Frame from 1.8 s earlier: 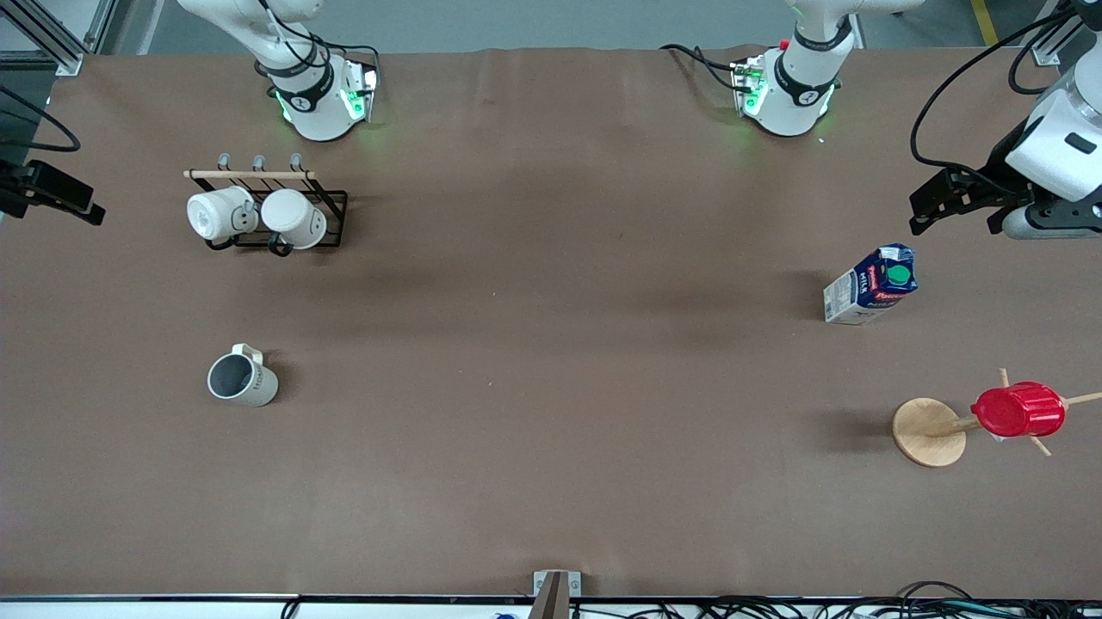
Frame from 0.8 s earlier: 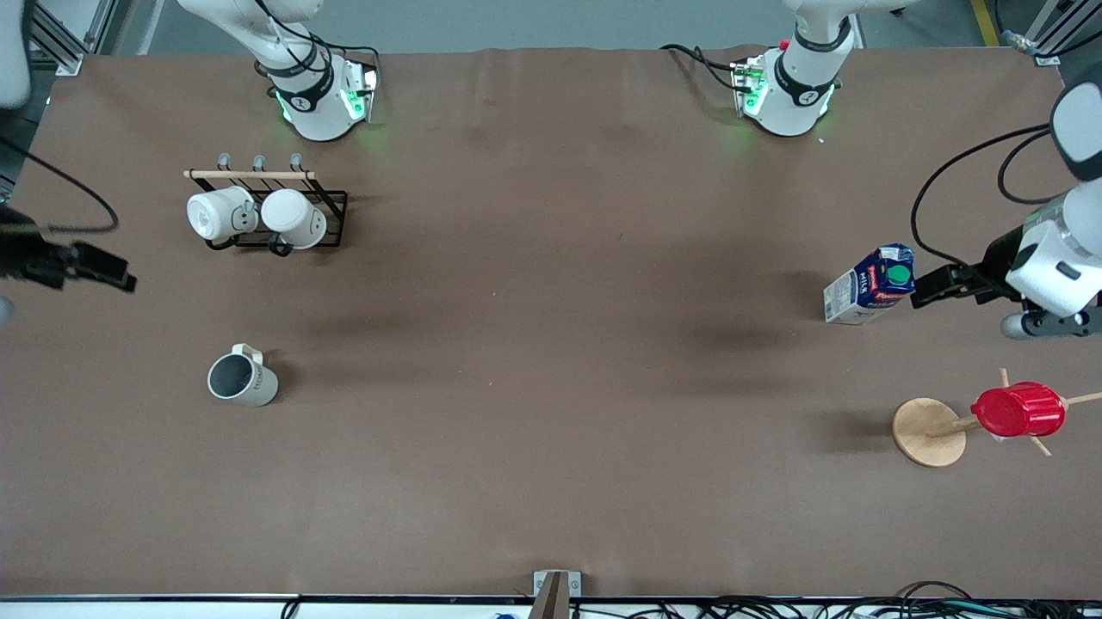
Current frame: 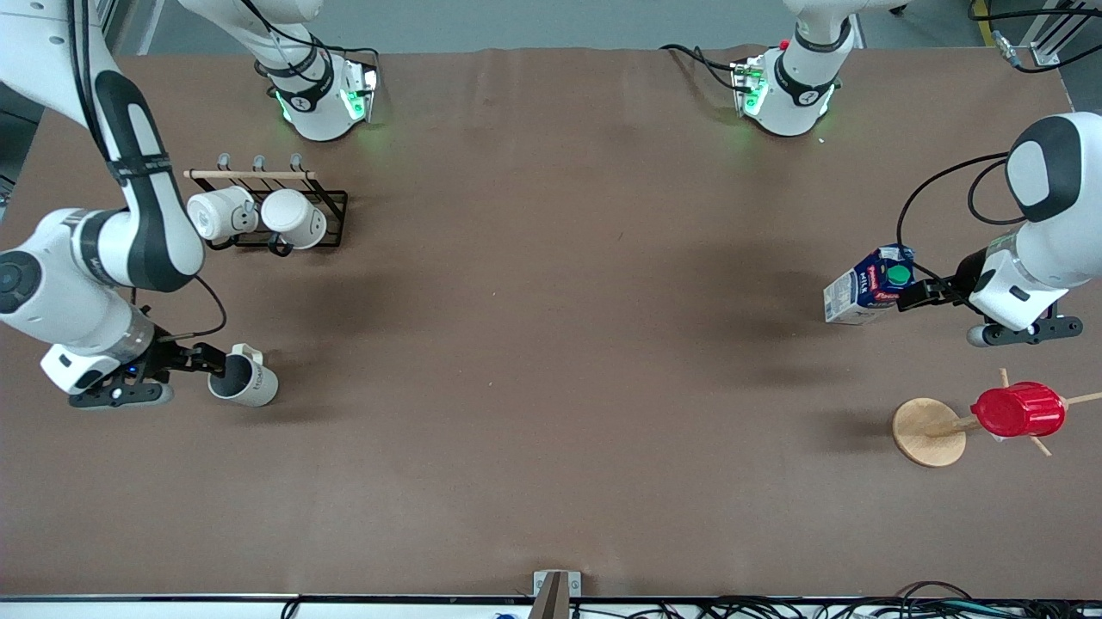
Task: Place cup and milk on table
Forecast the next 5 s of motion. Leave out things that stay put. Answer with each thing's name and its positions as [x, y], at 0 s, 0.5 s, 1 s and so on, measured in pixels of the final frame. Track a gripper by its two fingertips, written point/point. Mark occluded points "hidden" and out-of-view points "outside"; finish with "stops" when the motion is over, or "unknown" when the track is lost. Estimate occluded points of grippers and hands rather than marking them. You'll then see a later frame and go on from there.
grey mug: [243, 377] [243, 376] [247, 371] [293, 360] [422, 337] [513, 326] [544, 317] stops
blue and white milk carton: [870, 285] [870, 285] [870, 285] [870, 285] [870, 285] [870, 285] [870, 285] [865, 286] [867, 296] [842, 329] [768, 346]
robot's left gripper: [902, 307]/[952, 301] [898, 304]/[946, 297] [875, 297]/[921, 292] [876, 295]/[922, 290] [876, 294]/[922, 289] [871, 289]/[915, 283] [870, 286]/[909, 281] [876, 285]/[900, 282] [880, 288]/[900, 285] [873, 322]/[896, 322] [777, 344]/[800, 346]
robot's right gripper: [167, 377]/[218, 372] [190, 380]/[237, 374] [213, 382]/[229, 381] [241, 372]/[243, 372] [408, 336]/[411, 337] [500, 320]/[502, 320] [525, 311]/[527, 311] [516, 311]/[538, 315] [396, 329]/[445, 352] [231, 322]/[291, 343] [64, 249]/[135, 259]

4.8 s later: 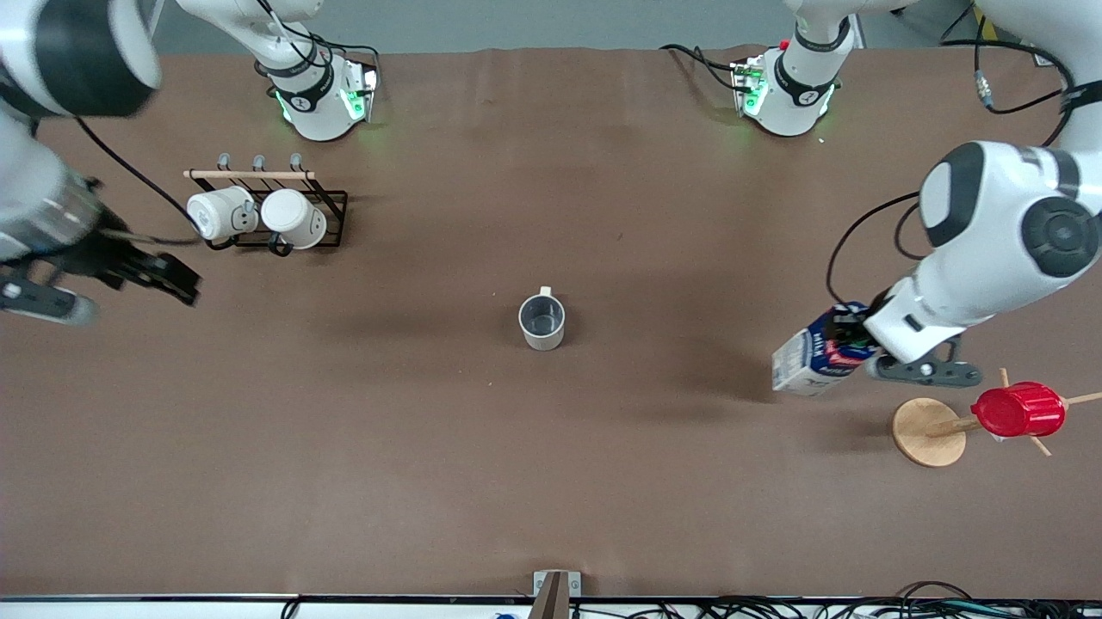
blue and white milk carton: [821, 351] [713, 341] [633, 317] [619, 309] [606, 308] [601, 310] stops
robot's left gripper: [840, 342]/[864, 344] [719, 330]/[742, 331] [630, 300]/[652, 302] [615, 297]/[636, 299] [603, 295]/[624, 297] [598, 298]/[619, 300] [581, 302]/[619, 304] [595, 299]/[651, 299] [711, 289]/[774, 285] [799, 258]/[863, 256] [839, 252]/[907, 251]
robot's right gripper: [128, 286]/[194, 301] [41, 223]/[114, 231] [38, 222]/[113, 228] stops

